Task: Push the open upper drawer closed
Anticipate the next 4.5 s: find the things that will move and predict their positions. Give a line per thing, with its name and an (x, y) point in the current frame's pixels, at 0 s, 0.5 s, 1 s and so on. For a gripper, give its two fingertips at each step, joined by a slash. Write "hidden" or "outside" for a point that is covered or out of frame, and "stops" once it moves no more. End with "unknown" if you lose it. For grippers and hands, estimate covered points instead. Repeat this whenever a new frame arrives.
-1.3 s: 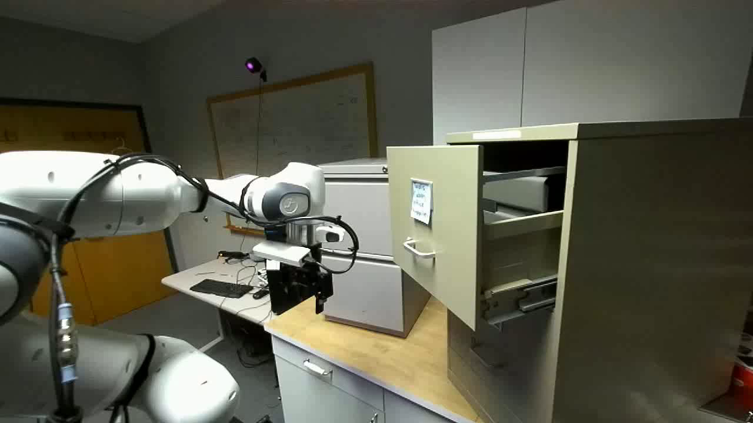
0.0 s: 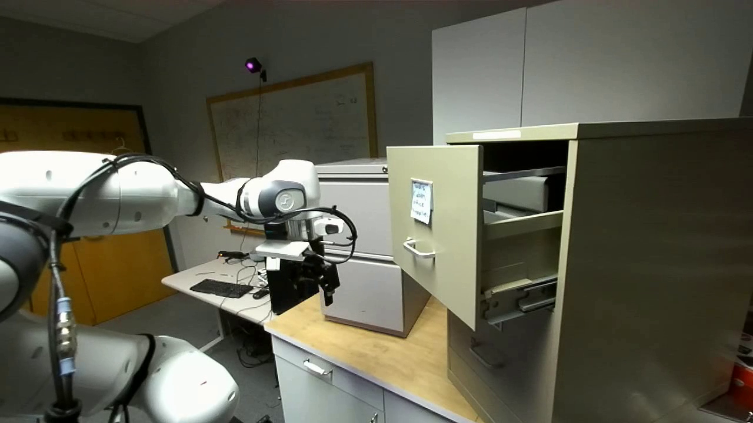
beige metal drawer: (469, 226) (469, 226) (469, 226) (469, 226) (470, 226) (474, 225) (481, 223) (491, 221) (498, 219) (504, 217)
gripper: (328, 305)/(303, 298) (345, 276)/(331, 278) (361, 245)/(361, 245) (380, 220)/(380, 220) (387, 210)/(387, 210) (397, 207)/(397, 207) (409, 206)/(409, 206) (429, 204)/(428, 204) (439, 203)/(439, 203) (447, 202)/(447, 202)

